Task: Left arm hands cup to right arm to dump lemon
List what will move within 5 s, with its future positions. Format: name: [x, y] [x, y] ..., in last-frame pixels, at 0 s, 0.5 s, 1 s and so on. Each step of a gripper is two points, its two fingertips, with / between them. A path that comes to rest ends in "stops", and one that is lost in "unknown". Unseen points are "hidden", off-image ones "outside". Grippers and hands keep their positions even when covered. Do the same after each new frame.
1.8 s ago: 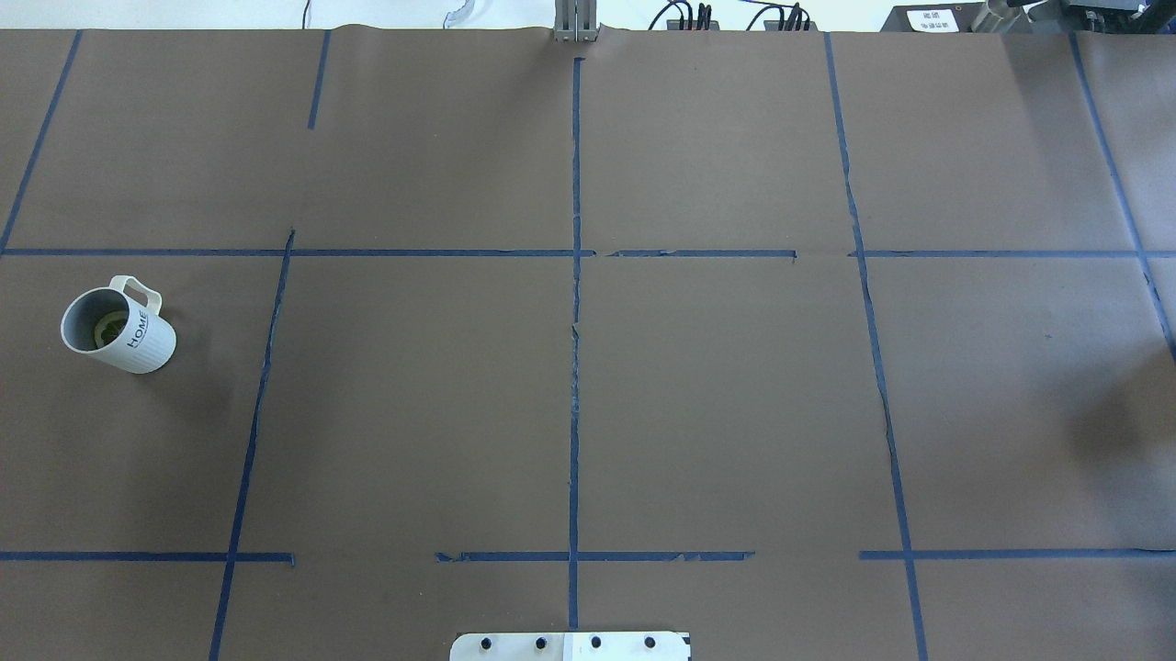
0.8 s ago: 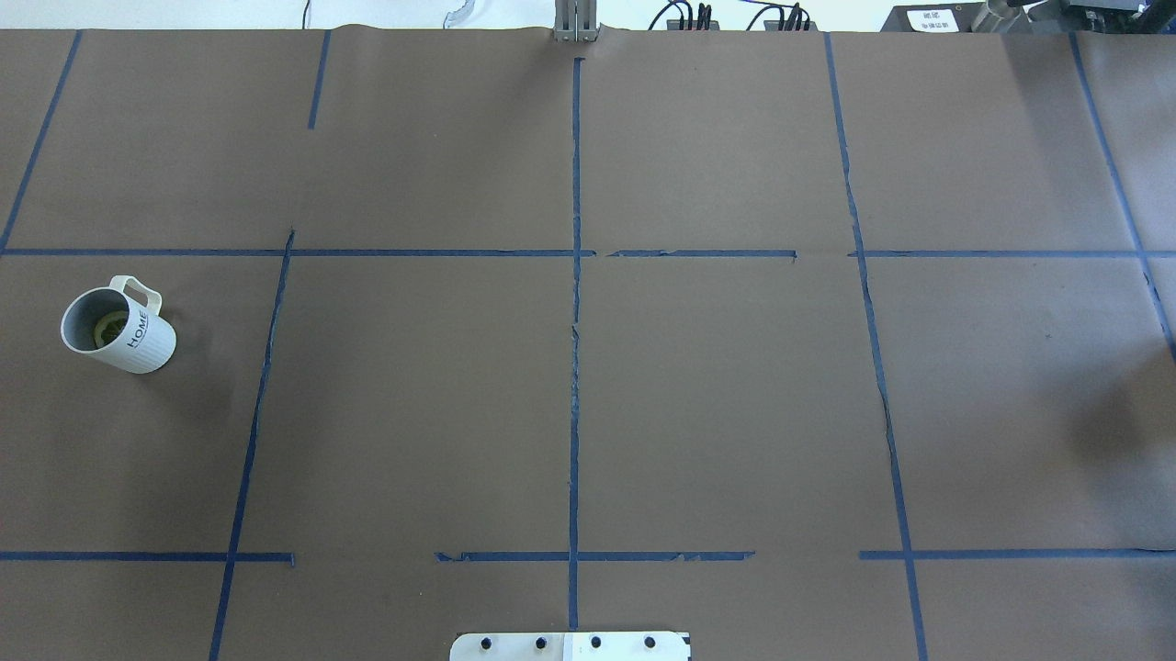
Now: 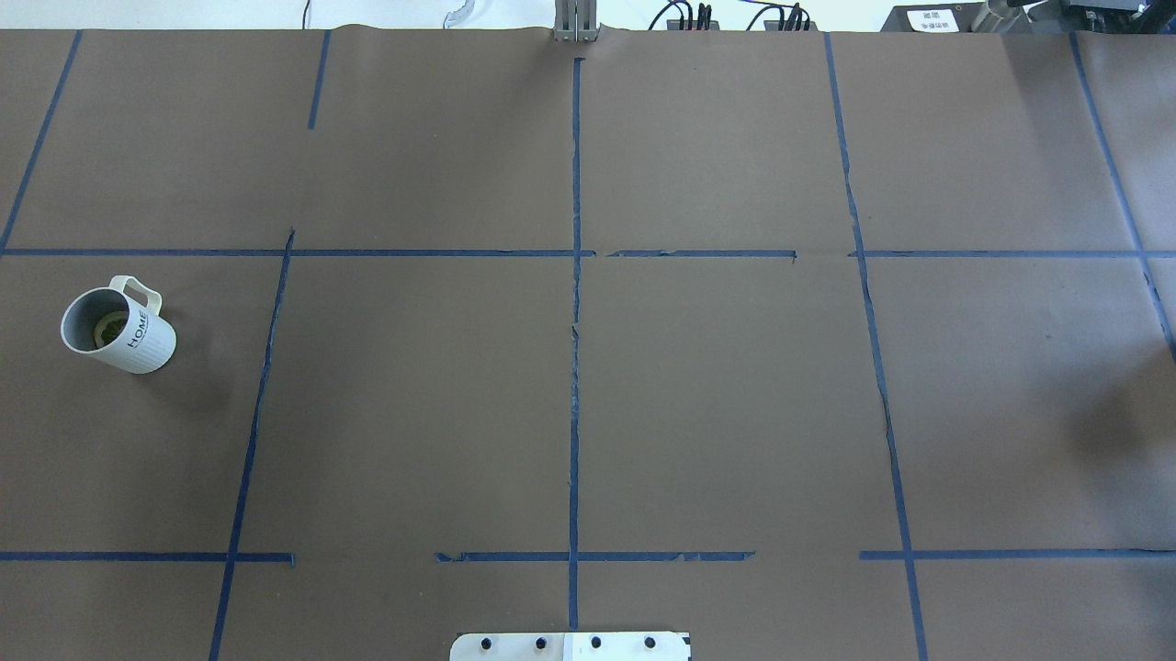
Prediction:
white mug: [119, 329] [119, 329] [119, 329] [119, 329] [158, 320] [279, 287] [459, 261] [584, 243] [652, 260] [705, 288] [734, 302]
lemon slice: [112, 329] [112, 329] [112, 329] [112, 329] [112, 329] hidden [480, 274] [579, 253] [647, 269] [701, 297] [731, 311]
robot's left gripper: outside outside/[2, 309] outside/[70, 328] [35, 330]/[100, 332] [98, 339]/[117, 339] [239, 296]/[242, 295] [419, 276]/[422, 274] [551, 257]/[554, 255] [637, 255]/[640, 253] [689, 307]/[693, 305] [698, 316]/[701, 314]
robot's right gripper: outside outside outside outside outside [1170, 330]/outside [1022, 274]/[1084, 257] [875, 286]/[938, 260] [756, 352]/[824, 317] [695, 381]/[768, 345] [699, 376]/[774, 339]

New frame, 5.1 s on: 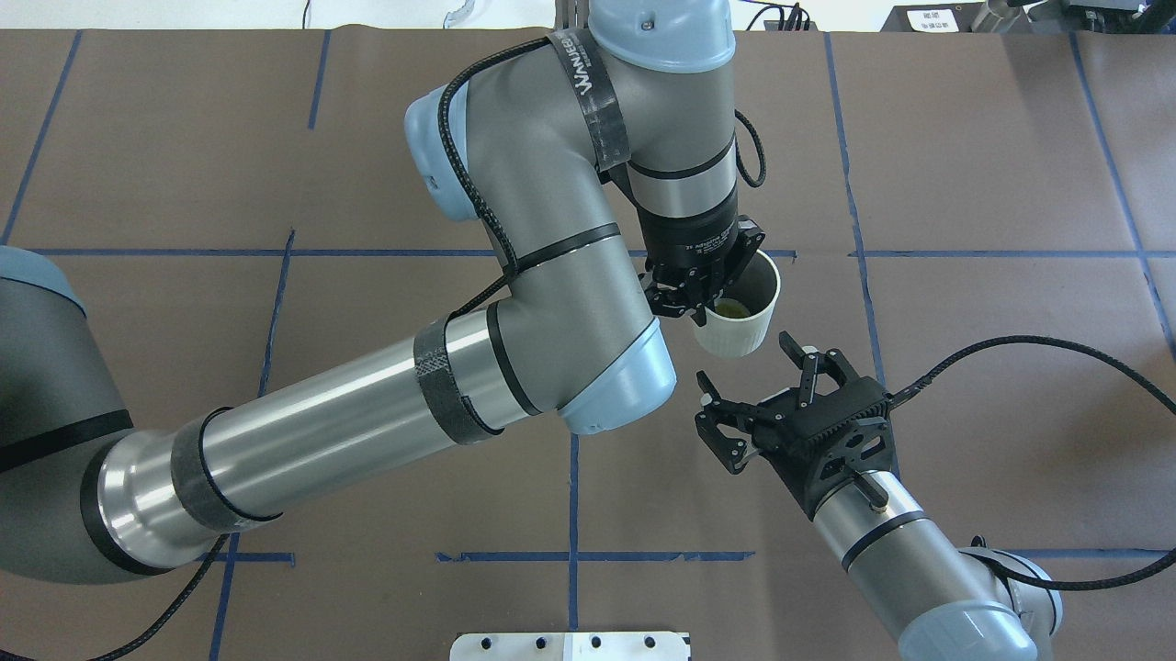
white mug: [737, 303] [742, 310] [747, 322] [753, 335] [767, 349] [772, 354] [827, 346] [956, 337] [1105, 336] hidden hidden
lemon slice: [733, 312] [738, 319] [743, 330] [748, 341] [761, 358] [766, 362] [770, 362] hidden hidden hidden hidden
robot's left gripper: [699, 316]/[703, 314] [705, 324]/[708, 322] [709, 330]/[712, 328] [715, 346]/[719, 344] [729, 368]/[732, 366] [720, 381]/[751, 361] [672, 346]/[756, 291] [620, 332]/[697, 279] stops
robot's right gripper: [702, 374]/[777, 338] [703, 372]/[778, 337] [704, 371]/[780, 335] [708, 365]/[784, 330] [709, 364]/[786, 329] [721, 358]/[788, 329] [748, 356]/[815, 331] [907, 342]/[972, 328] [1080, 329]/[1133, 321] outside outside

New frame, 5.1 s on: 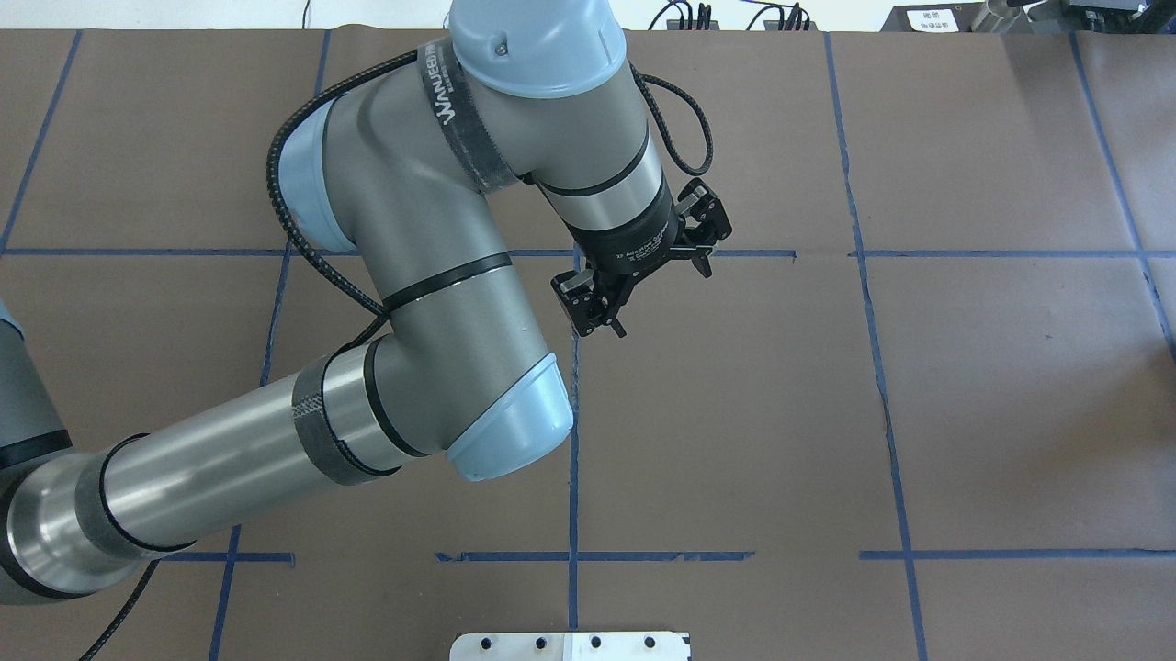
white mug: hidden hidden hidden hidden hidden hidden [1158, 95] [1081, 118] [939, 160] [782, 205] [701, 233]
robot's left gripper: [622, 325]/[699, 271] [625, 324]/[703, 270] [632, 320]/[710, 265] [629, 317]/[707, 262] [626, 317]/[704, 263] [623, 317]/[700, 263] [614, 310]/[692, 258] [597, 241]/[679, 188] [592, 195]/[679, 146] [587, 193]/[673, 148] [570, 209]/[655, 165]
robot's right gripper: outside outside outside outside outside outside outside [1071, 82]/[1054, 150] [877, 154]/[921, 179] [724, 223]/[795, 220] [650, 253]/[725, 242]

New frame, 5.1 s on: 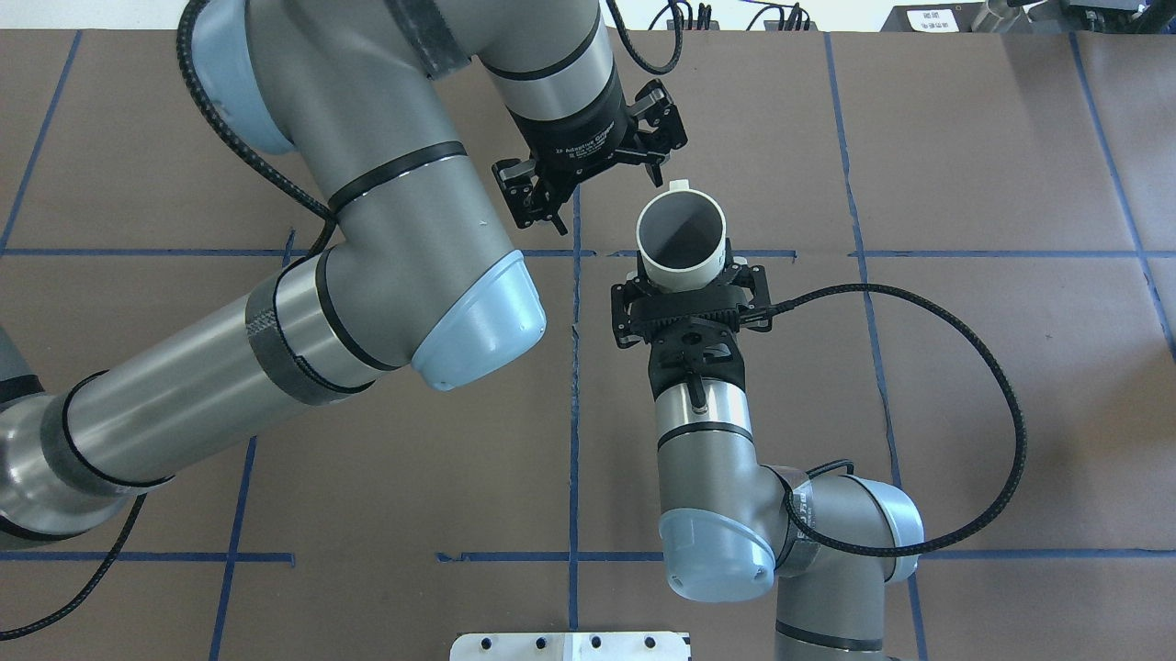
white mug: [682, 241] [673, 253] [665, 265] [663, 269] [663, 272] [652, 254] [560, 247] [368, 282] [176, 317] [143, 327] [122, 336]
robot's left gripper: [565, 226]/[651, 182] [570, 285]/[658, 243] [579, 292]/[664, 252] [597, 290]/[650, 266] [620, 282]/[624, 280] [615, 279]/[619, 277] [540, 236]/[544, 234] [322, 302]/[326, 302] [120, 318]/[124, 319] [54, 330]/[58, 330] outside/[33, 334]
robot's right gripper: [645, 254]/[720, 243] [638, 255]/[714, 244] [628, 269]/[704, 257] [624, 277]/[700, 265] [625, 281]/[704, 269] [624, 320]/[707, 304] [634, 329]/[711, 312] [712, 298]/[789, 283] [797, 285]/[875, 274] [882, 274]/[964, 266] [972, 271]/[1056, 268]

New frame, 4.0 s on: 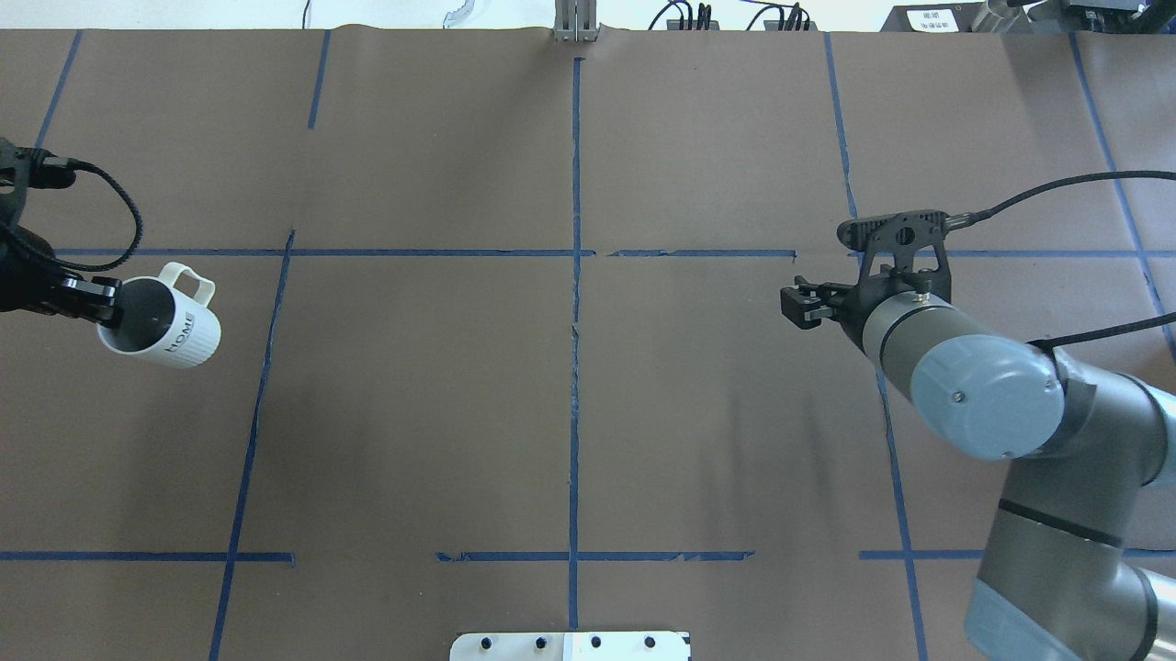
white mug: [162, 319] [141, 328] [121, 336] [101, 345] stops
robot's left gripper: [112, 318]/[116, 318] [52, 333]/[56, 333] outside/[29, 331] outside outside outside outside outside outside outside outside
robot's right gripper: [803, 284]/[881, 273] [888, 274]/[969, 266] [982, 271]/[1066, 269] [1155, 325]/outside outside outside outside outside stops

